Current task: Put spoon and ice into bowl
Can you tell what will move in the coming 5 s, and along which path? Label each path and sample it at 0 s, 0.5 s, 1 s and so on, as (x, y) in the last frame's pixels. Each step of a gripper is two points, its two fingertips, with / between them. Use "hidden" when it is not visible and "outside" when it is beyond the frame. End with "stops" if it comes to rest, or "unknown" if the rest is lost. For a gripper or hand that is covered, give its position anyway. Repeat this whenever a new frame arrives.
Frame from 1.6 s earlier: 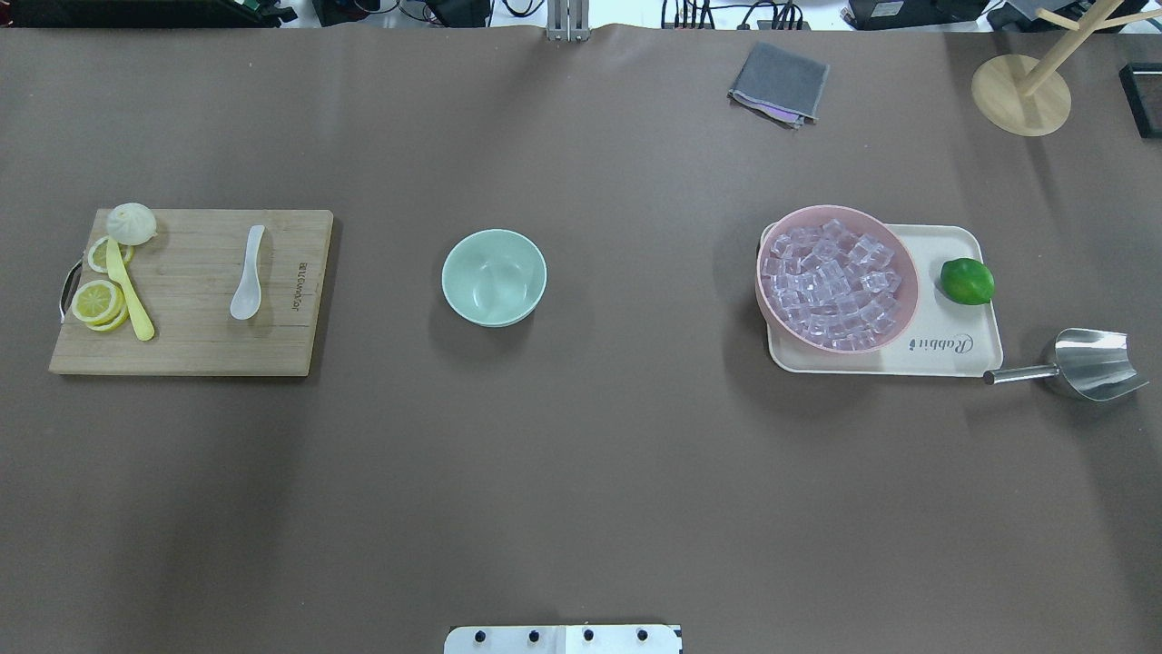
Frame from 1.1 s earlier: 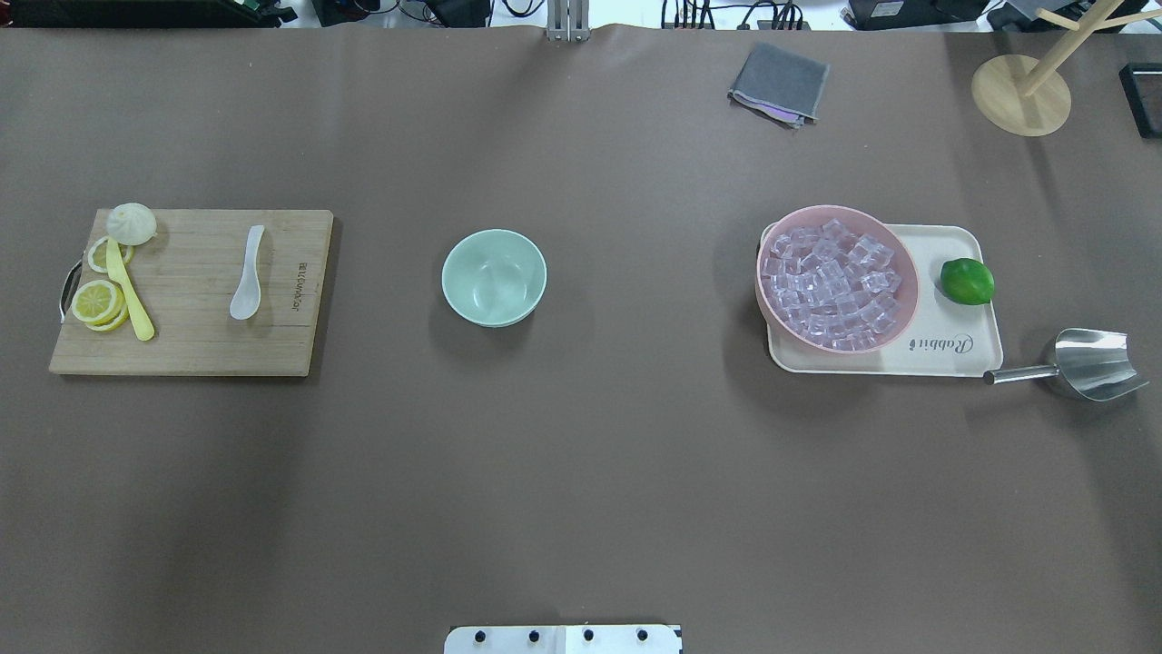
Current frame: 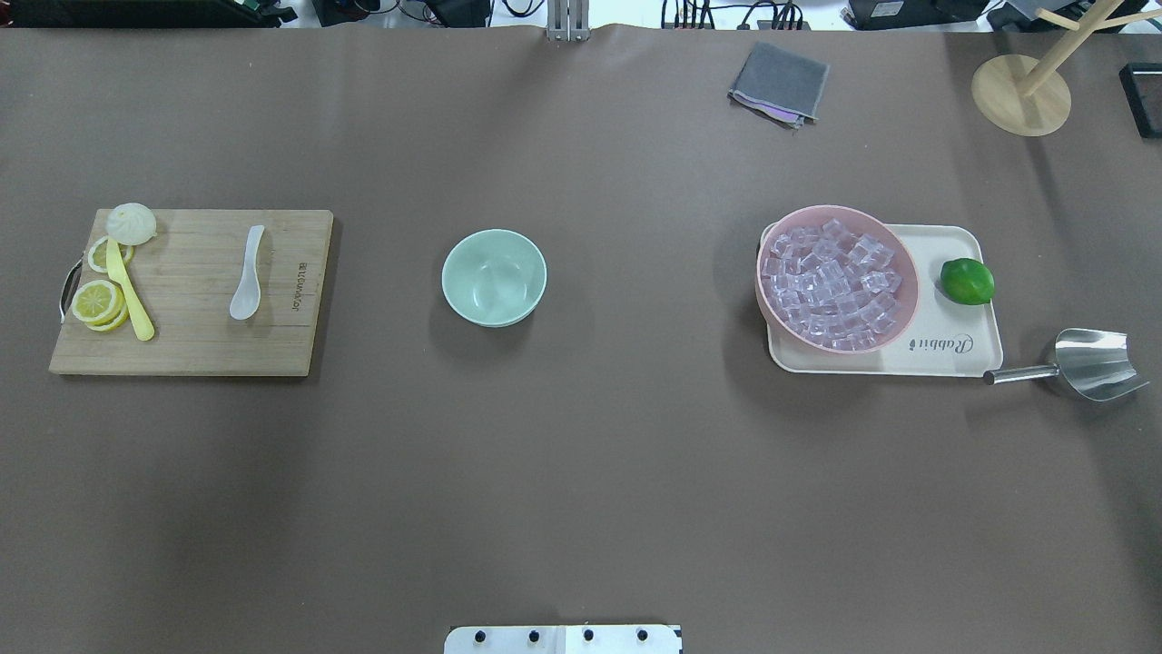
white ceramic spoon: (249, 274) (249, 274) (249, 274) (249, 274) (249, 274) (249, 274) (249, 274) (248, 275) (291, 258) (386, 242) (467, 265)
robot's left gripper: outside outside outside (28, 213)/(94, 227) (123, 226)/(189, 229) (180, 248)/(241, 247) (224, 254)/(263, 254) (245, 252)/(258, 252) (277, 234)/(289, 232) (373, 216)/(384, 211) (448, 246)/(459, 240)
robot's right gripper: outside outside (1092, 197)/(1148, 166) (971, 216)/(1037, 198) (870, 216)/(947, 206) (835, 218)/(913, 212) (831, 221)/(909, 214) (831, 220)/(909, 213) (830, 223)/(908, 214) (797, 223)/(871, 213) (775, 216)/(845, 206)

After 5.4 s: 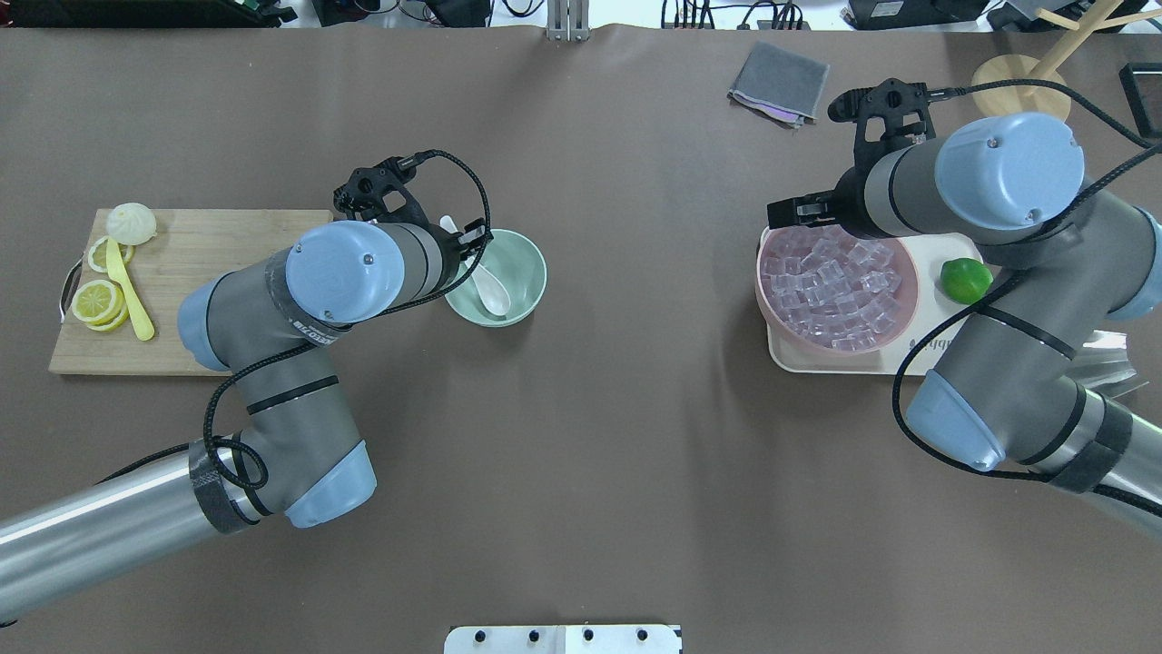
clear ice cube: (824, 254) (824, 254) (824, 254) (824, 254) (824, 254) (824, 254) (824, 254) (811, 246) (695, 233) (606, 245) (523, 261)
robot's left gripper: (453, 256)/(466, 249) (415, 261)/(477, 241) (272, 215)/(348, 218) (237, 206)/(313, 213) (236, 206)/(311, 213) (235, 207)/(311, 213) (234, 207)/(310, 214) (228, 201)/(303, 211) (90, 135)/(166, 163) outside outside
robot's right gripper: (773, 217)/(843, 207) (776, 219)/(846, 210) (809, 230)/(879, 222) (837, 242)/(903, 239) (843, 247)/(884, 247) (841, 251)/(878, 251) (843, 253)/(866, 253) (821, 240)/(842, 240) (732, 219)/(753, 218) (627, 245)/(648, 243) (559, 259)/(580, 257)

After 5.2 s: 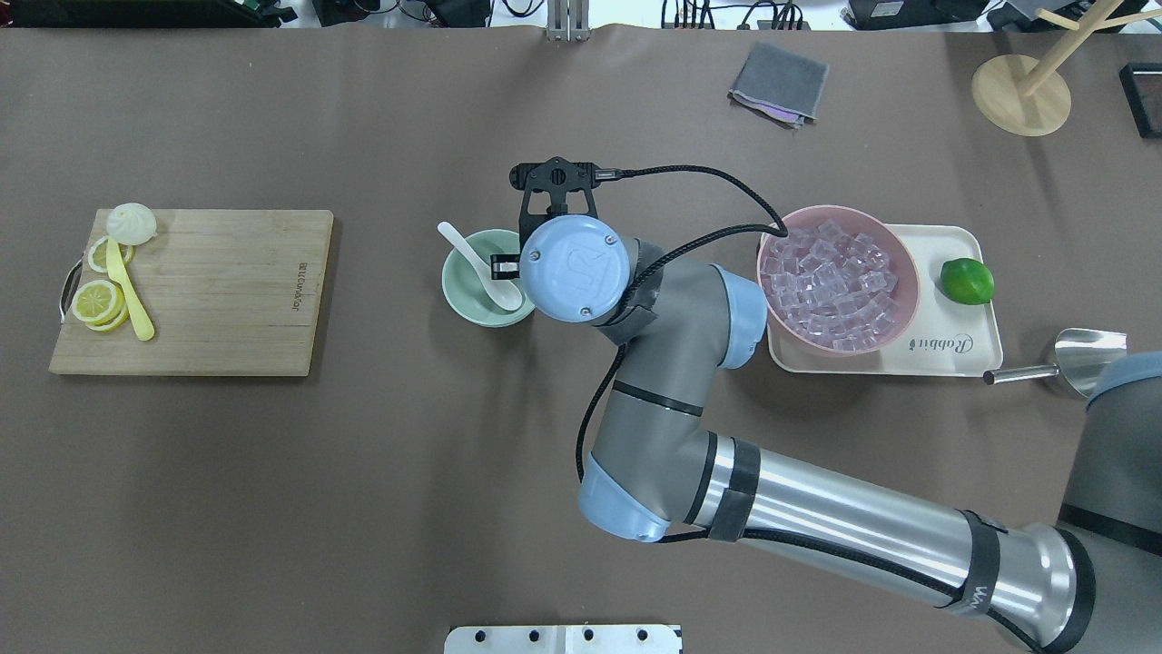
clear ice cube: (496, 267) hidden hidden hidden (507, 294) stops
robot's right gripper: (540, 264)/(562, 263) (512, 290)/(533, 289) (509, 300)/(535, 298) (492, 276)/(560, 274) (570, 201)/(640, 204) (728, 167)/(805, 161) (946, 172)/(1025, 150) outside outside outside outside

